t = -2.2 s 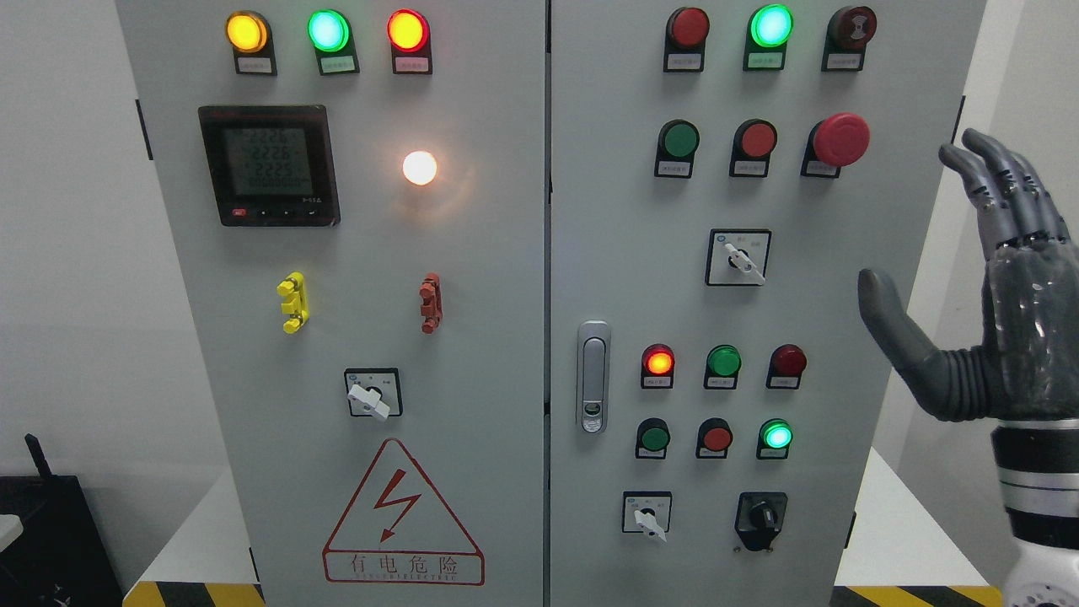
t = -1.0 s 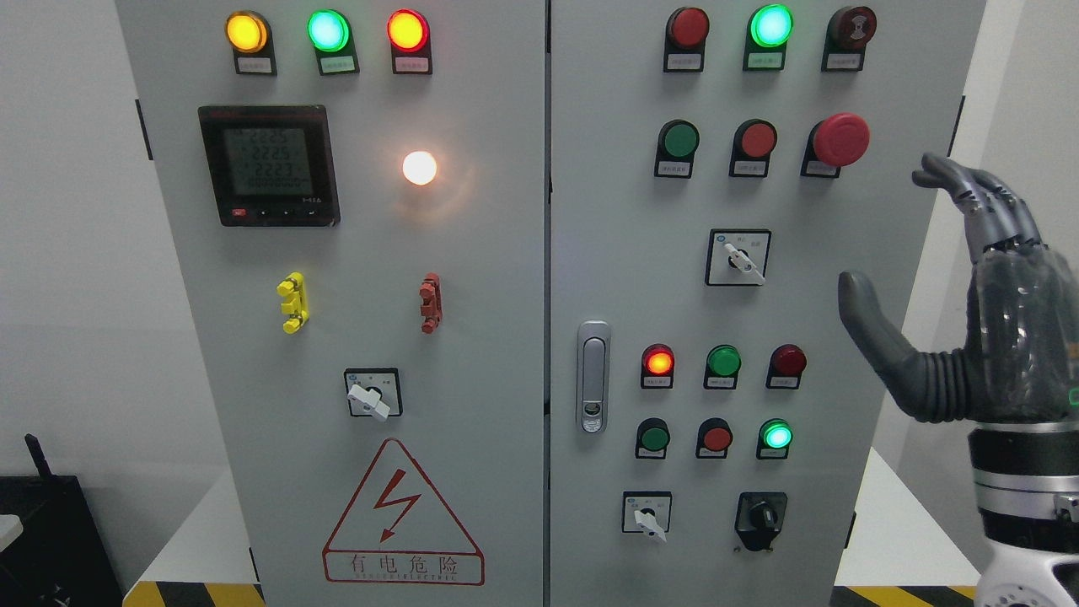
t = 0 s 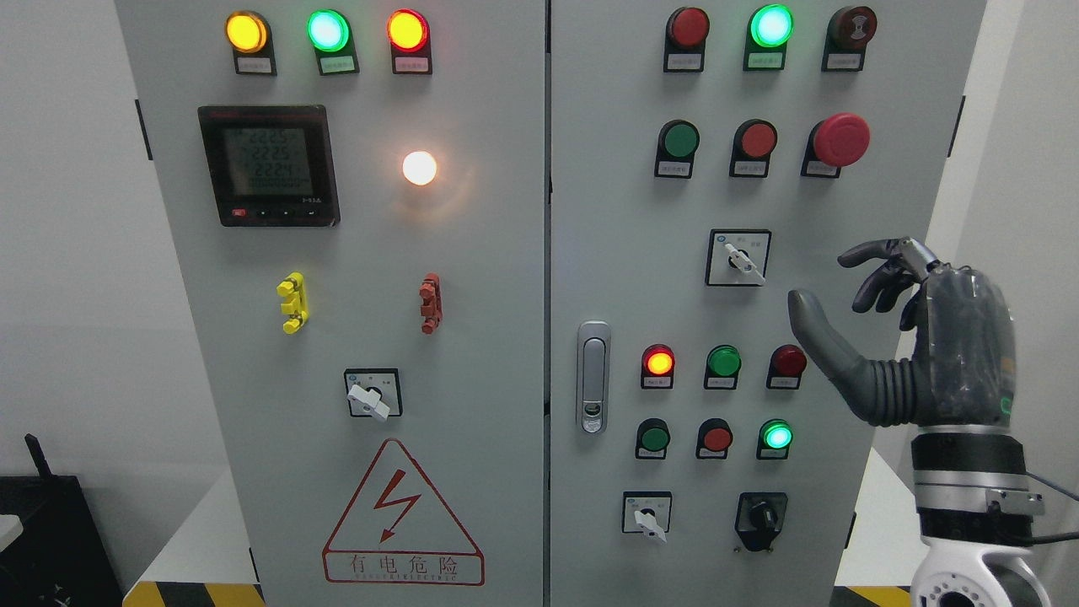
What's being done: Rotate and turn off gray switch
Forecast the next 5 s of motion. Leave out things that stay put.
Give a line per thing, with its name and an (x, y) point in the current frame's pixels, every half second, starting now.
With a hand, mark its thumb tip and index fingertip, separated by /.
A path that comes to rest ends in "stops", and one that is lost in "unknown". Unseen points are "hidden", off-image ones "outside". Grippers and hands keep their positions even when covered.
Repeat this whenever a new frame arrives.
gray five-fingered robot hand: (797, 295)/(841, 260) (781, 292)/(825, 275) (757, 284)/(803, 267) (743, 275)/(790, 265) (733, 276)/(779, 264) (727, 274)/(773, 265) (723, 273)/(767, 268) (720, 271)/(763, 268) stops

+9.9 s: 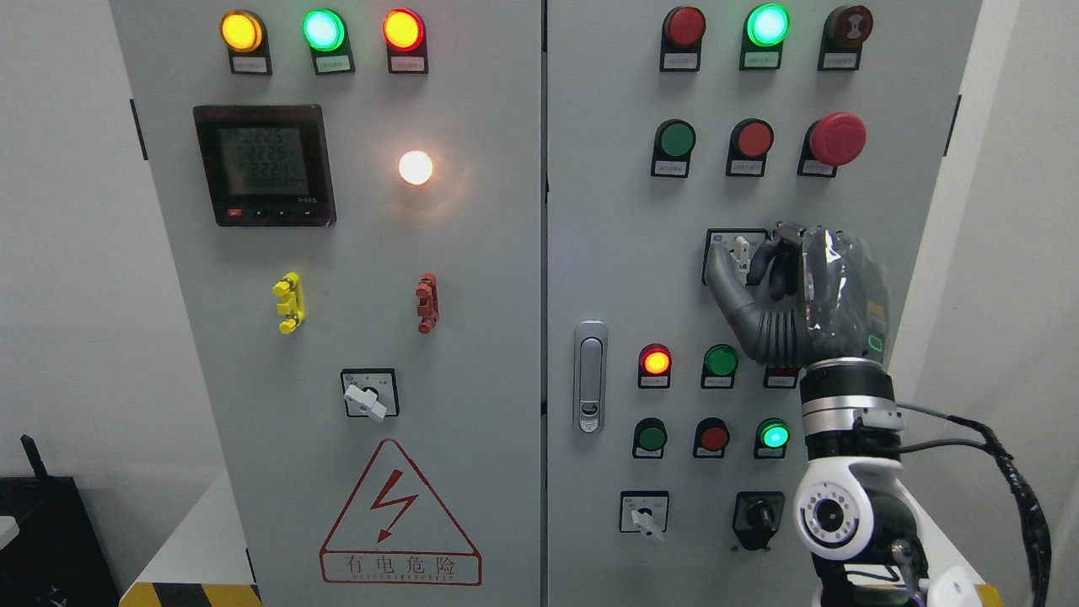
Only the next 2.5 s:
gray five-fingered robot hand: (717, 246)/(750, 280) (715, 246)/(752, 280) (723, 252)/(758, 276) (732, 257)/(763, 273) (731, 325)/(761, 281) (747, 388)/(786, 286)

